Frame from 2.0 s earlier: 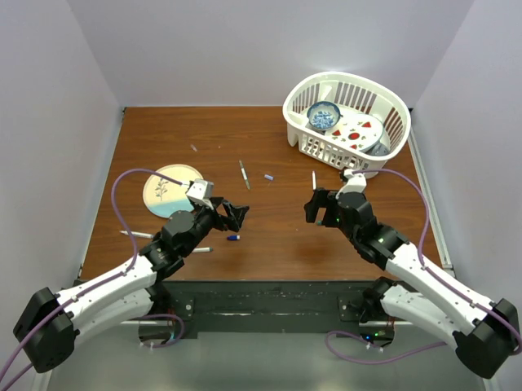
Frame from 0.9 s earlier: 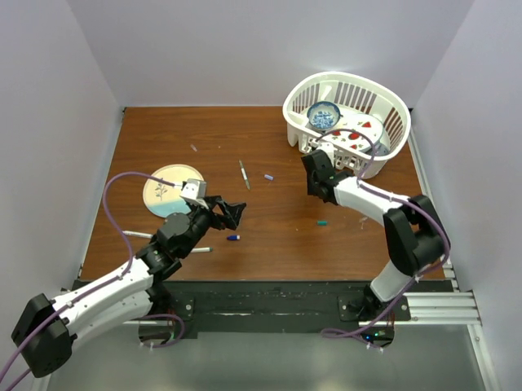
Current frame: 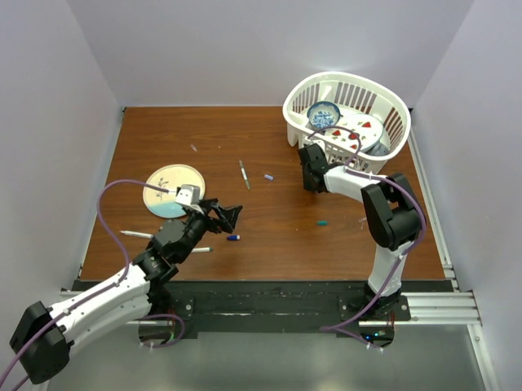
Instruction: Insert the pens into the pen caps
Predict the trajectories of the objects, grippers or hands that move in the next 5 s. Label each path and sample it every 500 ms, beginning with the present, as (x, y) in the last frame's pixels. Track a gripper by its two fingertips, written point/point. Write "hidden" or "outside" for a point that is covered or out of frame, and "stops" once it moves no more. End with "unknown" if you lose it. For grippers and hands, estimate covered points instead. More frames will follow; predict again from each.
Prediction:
white marker pen: hidden (296, 185) (275, 201) (272, 202) (275, 206) (274, 210) (285, 212) (298, 215) (304, 218) (308, 218) (311, 216)
robot's left gripper: (217, 199)/(240, 205) (219, 201)/(241, 203) (246, 201)/(263, 201) (267, 200)/(279, 201) (277, 201)/(277, 201) (278, 205)/(278, 205) (268, 199)/(284, 207) (235, 178)/(254, 197) (234, 209)/(238, 228) (235, 224)/(237, 238) (234, 229)/(236, 241)
robot's right gripper: (313, 184)/(315, 184) (299, 194)/(299, 194) (279, 208)/(279, 208) (274, 210)/(274, 210) (268, 222)/(274, 219) (267, 222)/(271, 219) (273, 222)/(273, 222) (292, 224)/(292, 224) (298, 228)/(298, 227) (302, 225)/(302, 225) (304, 225)/(304, 224)

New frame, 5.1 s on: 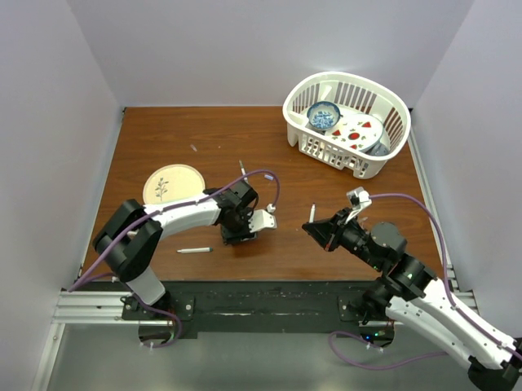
white marker pen: (312, 216) (312, 216) (299, 217) (284, 219) (270, 221) (266, 224) stops
robot's left gripper: (233, 231)/(235, 243) (234, 238)/(234, 239) (263, 202)/(263, 202) (258, 203)/(258, 203) (256, 198)/(256, 198) (260, 198)/(260, 198) (262, 202)/(262, 202) stops
robot's right gripper: (304, 224)/(305, 224) (305, 224)/(305, 224) (296, 226)/(297, 226) (273, 229)/(273, 228) (265, 233)/(265, 232) (261, 234)/(261, 234) stops

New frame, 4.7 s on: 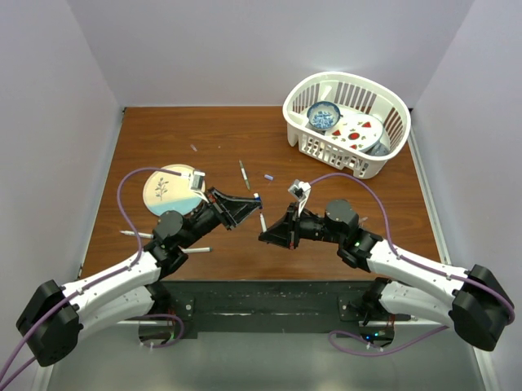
white marker pen: (263, 223) (263, 222) (263, 223) (262, 224) (259, 225) (253, 219) (254, 217) (254, 217) (266, 216) (286, 221) hidden
dark blue pen cap: (259, 201) (259, 203) (258, 204) (258, 209) (251, 211) (245, 204) (245, 203) (245, 203) (260, 202) (284, 208) (285, 216)
robot's left gripper: (260, 201)/(260, 201) (259, 202)/(259, 202) (260, 204)/(260, 204) (260, 211)/(260, 211) (256, 215)/(256, 216) (249, 208)/(249, 208) (252, 208)/(252, 208) (249, 206)/(249, 206) (261, 204)/(264, 207) (248, 198)/(273, 206) (211, 224)/(239, 224)
robot's right gripper: (259, 236)/(260, 236) (260, 235)/(260, 235) (260, 235)/(260, 235) (259, 236)/(259, 235) (259, 235)/(259, 234) (252, 226)/(252, 225) (253, 225)/(253, 225) (251, 223)/(251, 222) (261, 225)/(262, 225) (284, 226)/(285, 226) (286, 241)/(288, 241)

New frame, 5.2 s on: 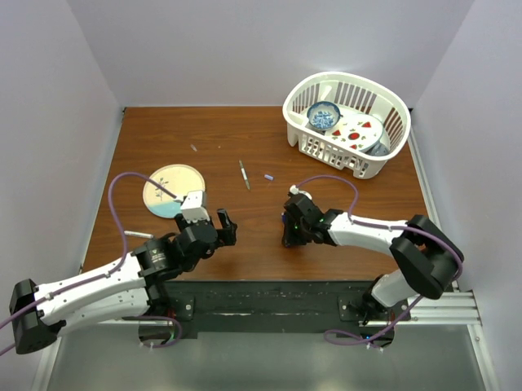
slim grey-green pen: (244, 174) (244, 174) (244, 174) (244, 174) (244, 175) (253, 192) (268, 209) (273, 219) (272, 215) (272, 203) (247, 192)
robot's left gripper: (207, 226)/(234, 224) (204, 229)/(229, 222) (229, 182)/(251, 179) (240, 177)/(251, 177) (243, 176)/(246, 176) (249, 196)/(249, 196) (268, 215)/(268, 215) (275, 221)/(275, 221) (277, 222)/(278, 223) (278, 208)/(278, 209) (248, 194)/(249, 195)
robot's right gripper: (283, 241)/(286, 241) (283, 241)/(290, 241) (280, 227)/(296, 223) (290, 228)/(302, 224) (290, 227)/(301, 224) (284, 219)/(295, 218) (270, 205)/(282, 206) (273, 201)/(274, 201) (266, 202)/(267, 202) (281, 201)/(290, 203) (347, 208)/(354, 214)

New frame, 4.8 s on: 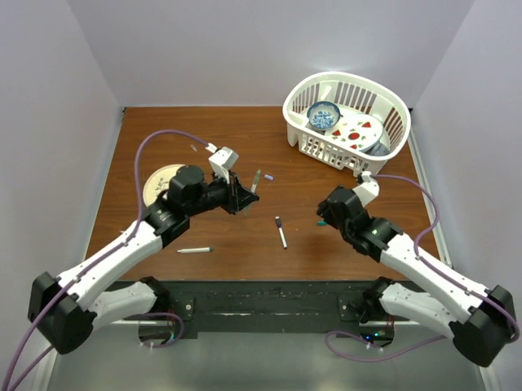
slim grey-green pen: (253, 192) (239, 191) (227, 190) (227, 190) (227, 190) (233, 196) (245, 209) (266, 230) (270, 226) stops
clear pen cap: hidden hidden (363, 219) hidden hidden hidden (349, 208) (315, 198) (282, 197) (278, 197) (277, 196)
robot's left gripper: (257, 196)/(258, 196) (234, 190)/(235, 191) (232, 191)/(233, 192) (231, 191)/(232, 192) (231, 191)/(232, 192) (231, 192)/(233, 192) (254, 222)/(255, 222) (271, 236)/(272, 237) (277, 230)/(277, 231) stops
robot's right gripper: (321, 204)/(331, 210) (360, 209)/(366, 216) (364, 216)/(368, 221) (365, 220)/(366, 222) (365, 217)/(368, 220) (364, 213)/(364, 213) (351, 210)/(351, 210) (311, 188)/(311, 188) (281, 192)/(281, 192) stops

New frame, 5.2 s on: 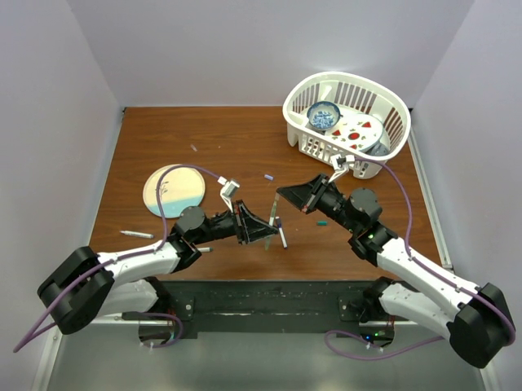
clear pen cap: (277, 196) (277, 193) (278, 195) (279, 197) (279, 198) (279, 198) (279, 199) (277, 202) (276, 204) (276, 206) (274, 212)
robot's right gripper: (278, 189)/(279, 189) (278, 186)/(278, 186) (280, 189)/(280, 189) (279, 195)/(279, 195) (282, 201)/(282, 201) (281, 191)/(281, 191) (280, 192)/(280, 192) (279, 193)/(279, 193) (277, 198)/(277, 198) (277, 201)/(277, 201) (277, 208)/(277, 208)

